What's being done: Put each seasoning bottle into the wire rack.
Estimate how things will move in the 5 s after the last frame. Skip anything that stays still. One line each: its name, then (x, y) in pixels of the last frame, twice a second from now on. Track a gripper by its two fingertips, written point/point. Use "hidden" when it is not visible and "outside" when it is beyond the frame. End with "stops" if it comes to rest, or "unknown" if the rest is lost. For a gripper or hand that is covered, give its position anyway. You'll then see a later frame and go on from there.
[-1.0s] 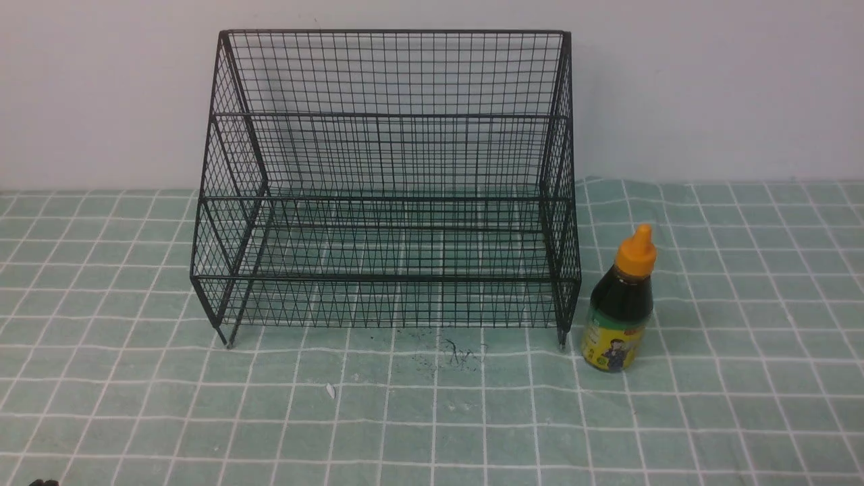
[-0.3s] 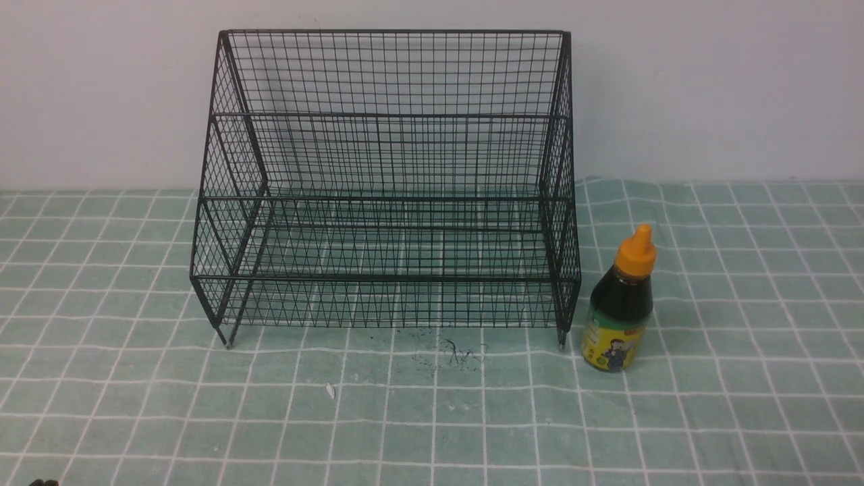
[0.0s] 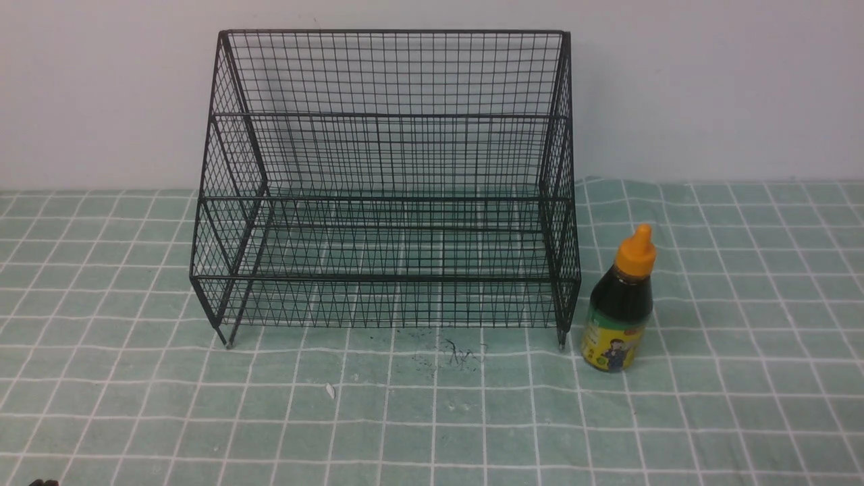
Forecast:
dark sauce bottle with orange cap: (620, 301) (620, 301) (620, 301) (620, 301) (620, 301) (623, 286) (632, 247) (610, 220) (540, 211) (504, 219) (509, 232)
robot's right gripper: outside outside outside (725, 238)/(754, 233) (601, 231)/(662, 217) (611, 272)/(671, 255) (622, 279)/(651, 268) (627, 143)/(662, 127) (510, 129)/(542, 116) (509, 184)/(537, 170) (495, 220)/(528, 203)

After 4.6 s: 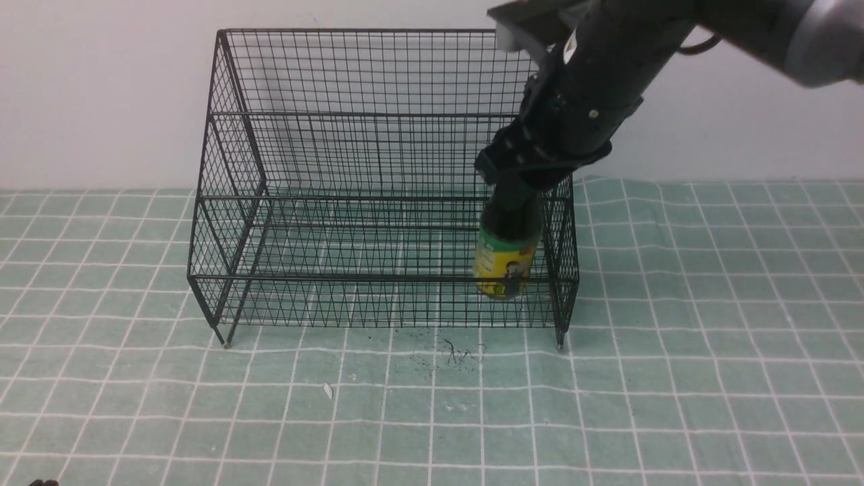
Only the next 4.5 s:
robot's right gripper: (507, 195)/(534, 181) (493, 217)/(533, 198) outside outside outside outside outside outside stops

